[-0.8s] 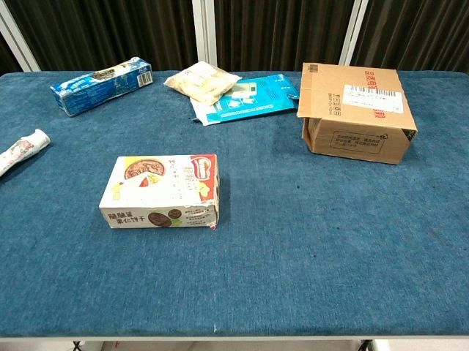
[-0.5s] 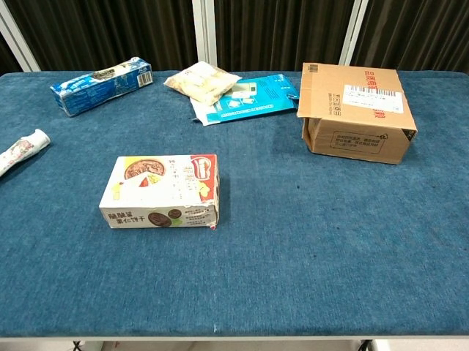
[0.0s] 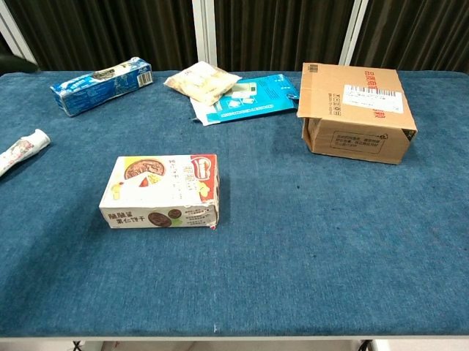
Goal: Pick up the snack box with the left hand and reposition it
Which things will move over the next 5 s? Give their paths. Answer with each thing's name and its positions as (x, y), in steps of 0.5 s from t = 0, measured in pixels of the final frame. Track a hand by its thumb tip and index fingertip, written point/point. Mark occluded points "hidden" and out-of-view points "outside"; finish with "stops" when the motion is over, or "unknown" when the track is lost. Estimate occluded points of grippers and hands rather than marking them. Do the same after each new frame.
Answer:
white and red biscuit box: (161, 191) (161, 191) (161, 191) (161, 191) (161, 191) (168, 179) (195, 135) (210, 116) (201, 125) (195, 125) (186, 127)
left robot hand: (0, 165)/(37, 69) (137, 212)/(196, 121) (203, 211)/(238, 135) (196, 219)/(226, 146) (194, 220)/(221, 157) (199, 206)/(223, 150) (223, 146)/(238, 89) (226, 110)/(225, 56) (209, 130)/(206, 67) (201, 139)/(201, 62) (185, 140)/(197, 55)

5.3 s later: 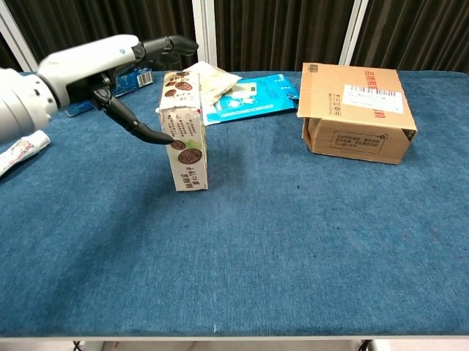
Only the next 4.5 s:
white and red biscuit box: (184, 129) (182, 129) (182, 129) (182, 128) (196, 116) (219, 109) (231, 142) (223, 151) (217, 160) (217, 160)
left robot hand: (172, 140)/(197, 48) (174, 130)/(197, 46) (187, 121)/(200, 50) (188, 124)/(198, 60) (196, 111)/(205, 56) (210, 96)/(220, 52) (214, 140)/(225, 90) (191, 165)/(208, 100) (147, 160)/(170, 86) (48, 120)/(72, 26)

